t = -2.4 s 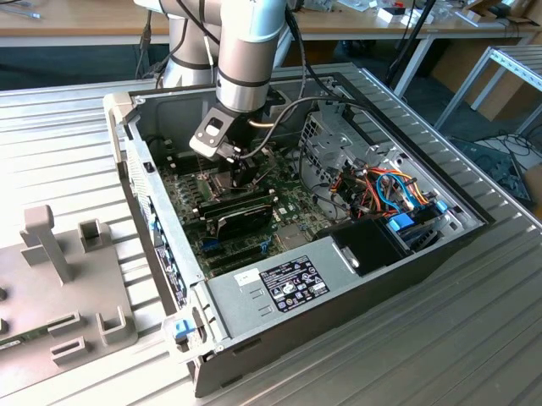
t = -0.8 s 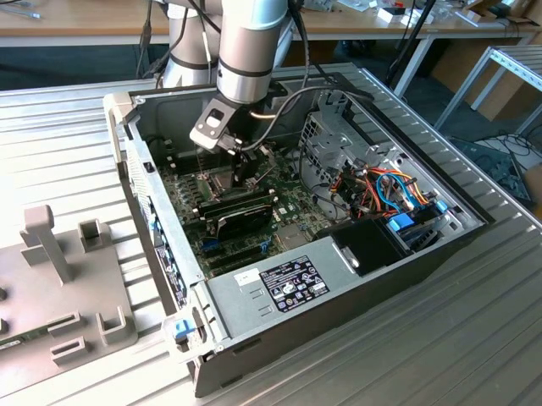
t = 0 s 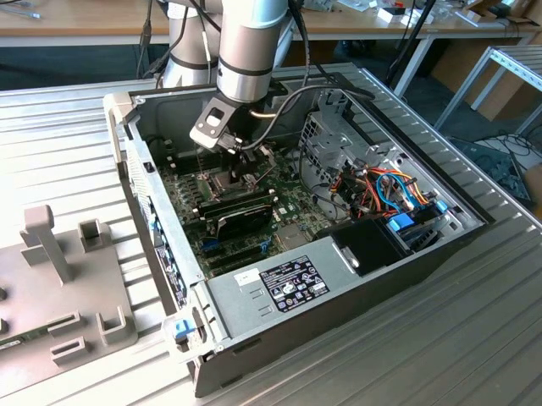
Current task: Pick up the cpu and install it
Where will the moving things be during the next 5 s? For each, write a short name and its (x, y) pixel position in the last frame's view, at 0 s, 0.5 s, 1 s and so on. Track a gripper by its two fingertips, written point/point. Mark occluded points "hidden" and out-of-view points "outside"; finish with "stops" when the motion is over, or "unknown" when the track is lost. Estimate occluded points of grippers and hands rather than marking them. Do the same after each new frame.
gripper: (236, 180)/(227, 165) (233, 177)/(229, 170) (231, 173)/(231, 173) (231, 173)/(231, 173) (232, 171)/(232, 171) (232, 167)/(232, 167) (233, 165)/(233, 165) (233, 161)/(233, 161) (235, 153)/(235, 153) stops

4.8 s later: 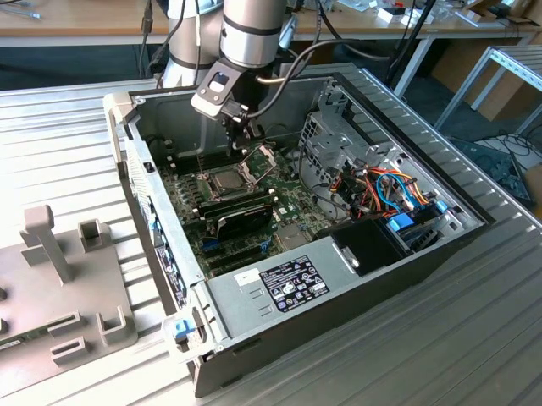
gripper: (235, 153)/(235, 153) (235, 152)/(235, 152) (235, 152)/(235, 152) (238, 151)/(238, 151) (243, 150)/(243, 150) (247, 149)/(246, 149) stops

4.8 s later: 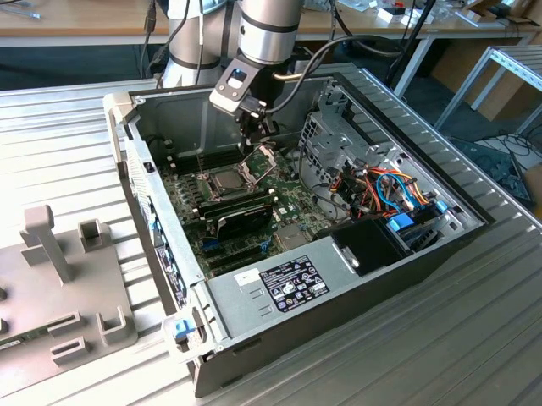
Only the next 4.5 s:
gripper: (248, 148)/(248, 148) (249, 148)/(248, 148) (249, 148)/(249, 148) (249, 148)/(249, 148) (254, 147)/(254, 147) (258, 146)/(257, 146) stops

